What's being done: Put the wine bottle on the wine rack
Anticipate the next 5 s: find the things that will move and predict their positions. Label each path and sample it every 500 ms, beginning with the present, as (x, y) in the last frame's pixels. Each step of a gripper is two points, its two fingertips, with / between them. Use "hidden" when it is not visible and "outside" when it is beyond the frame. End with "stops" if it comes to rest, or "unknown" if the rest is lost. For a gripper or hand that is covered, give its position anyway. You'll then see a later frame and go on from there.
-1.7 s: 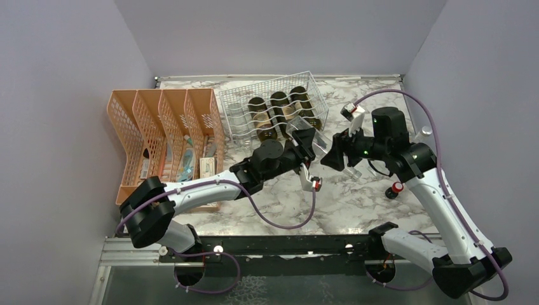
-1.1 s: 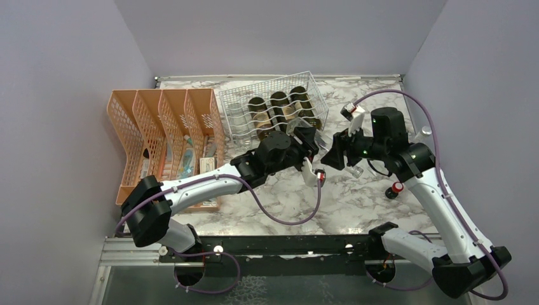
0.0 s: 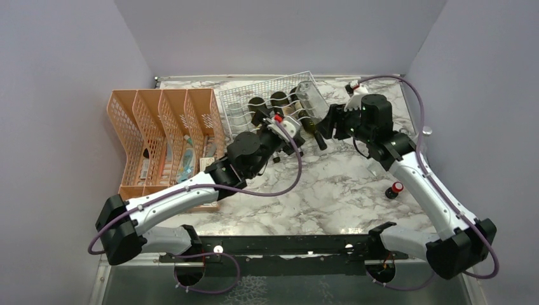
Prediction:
clear slim glass bottle: (317, 106) (309, 96) (304, 90) stops
clear slim glass bottle: (386, 157) (386, 157) (386, 157) (386, 157) (386, 157) (386, 157) (386, 157) (386, 157) (381, 155) (367, 155) (342, 158)
robot's left gripper: (275, 108)/(299, 127) (254, 111)/(283, 123) (254, 116)/(282, 127) (254, 117)/(282, 129) (254, 118)/(282, 130) (256, 121)/(283, 134) (259, 124)/(285, 137) (261, 124)/(287, 138) (266, 126)/(292, 140) (282, 130)/(305, 146) (309, 154)/(324, 172)
robot's right gripper: (316, 126)/(329, 124) (306, 113)/(319, 112) (302, 106)/(315, 104) (302, 107)/(316, 104) (306, 95)/(325, 92) (351, 95)/(376, 97) (393, 111)/(419, 122) (396, 122)/(413, 133) (399, 132)/(407, 136) (376, 127)/(384, 129) (342, 139)/(348, 138)

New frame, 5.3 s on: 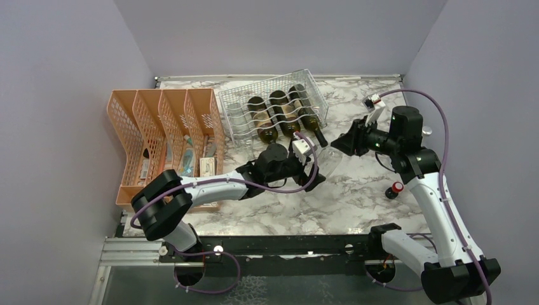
clear slim glass bottle: (331, 159) (327, 159) (325, 159) (328, 160) (318, 146) (318, 142) (319, 144) (321, 140) (321, 123) (298, 108) (285, 96)
robot's left gripper: (311, 159)/(325, 177) (313, 163)/(323, 181) (313, 161)/(320, 176) (312, 148)/(312, 163) (314, 129)/(310, 142) (318, 131)/(312, 144) (319, 130)/(313, 144) (319, 124)/(314, 149) (292, 108)/(307, 133) (259, 102)/(286, 113) (245, 105)/(274, 115)
robot's right gripper: (332, 143)/(337, 141) (330, 142)/(334, 140) (331, 136)/(345, 132) (328, 140)/(341, 132) (325, 151)/(338, 143) (322, 154)/(333, 148) (319, 158)/(328, 151) (321, 155)/(331, 149) (321, 135)/(332, 132) (297, 120)/(308, 118) (285, 109)/(298, 109)

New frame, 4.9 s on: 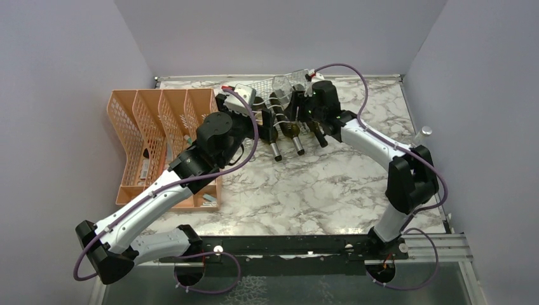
wide clear silver-capped bottle: (409, 152) (409, 152) (409, 152) (409, 152) (409, 152) (409, 152) (409, 152) (409, 152) (409, 152) (387, 148) (345, 149)
robot's left gripper: (246, 104)/(274, 114) (245, 107)/(273, 117) (243, 106)/(272, 116) (243, 106)/(272, 116) (242, 109)/(270, 119) (242, 111)/(270, 121) (246, 110)/(274, 121) (257, 112)/(284, 123) (262, 114)/(287, 125) (268, 124)/(291, 137) (263, 126)/(287, 138)
robot's right gripper: (285, 111)/(298, 110) (284, 109)/(296, 108) (282, 111)/(294, 109) (282, 101)/(301, 98) (330, 89)/(354, 90) (419, 92)/(444, 107) (423, 108)/(445, 126) (418, 123)/(437, 138) (420, 133)/(427, 138) (397, 128)/(405, 132) (351, 133)/(359, 134)

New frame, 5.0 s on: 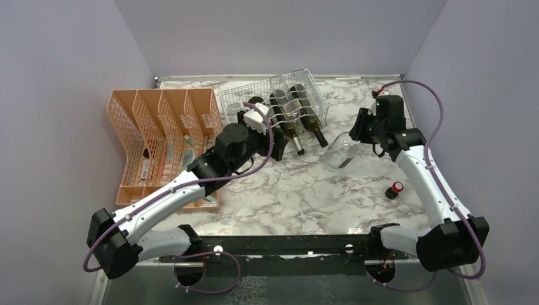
wide clear silver-capped bottle: (344, 149) (307, 166) (286, 180) (274, 189) (270, 190) (264, 184) (261, 179) (261, 178) (260, 179) (261, 175) (269, 153)
robot's left gripper: (264, 126)/(287, 138) (252, 126)/(277, 133) (245, 135)/(270, 138) (242, 141)/(266, 143) (240, 144)/(264, 146) (239, 149)/(263, 153) (235, 158)/(259, 161) (240, 164)/(260, 166) (241, 164)/(260, 166) (237, 161)/(258, 163) (222, 135)/(246, 135)
robot's right gripper: (352, 133)/(360, 134) (317, 147)/(323, 146) (286, 162)/(291, 160) (291, 177)/(295, 172) (293, 187)/(297, 183) (289, 194)/(293, 190) (288, 203)/(292, 200) (286, 202)/(291, 197) (278, 201)/(283, 195) (281, 201)/(285, 196) (289, 197)/(292, 192)

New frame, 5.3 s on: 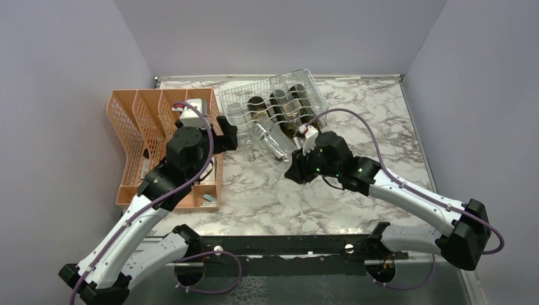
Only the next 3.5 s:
wide clear silver-capped bottle: (274, 142) (261, 109) (258, 101) stops
robot's left gripper: (209, 128)/(235, 127) (205, 131)/(233, 132) (207, 135)/(236, 138) (208, 136)/(236, 138) (208, 136)/(236, 138) (201, 131)/(230, 135) (175, 121)/(208, 126) (155, 118)/(190, 123)
robot's right gripper: (285, 173)/(291, 169) (266, 136)/(274, 134) (266, 128)/(274, 126) (265, 123)/(272, 121) (255, 115)/(277, 110) (290, 131)/(314, 127) (344, 128)/(372, 127) (371, 123)/(401, 122)

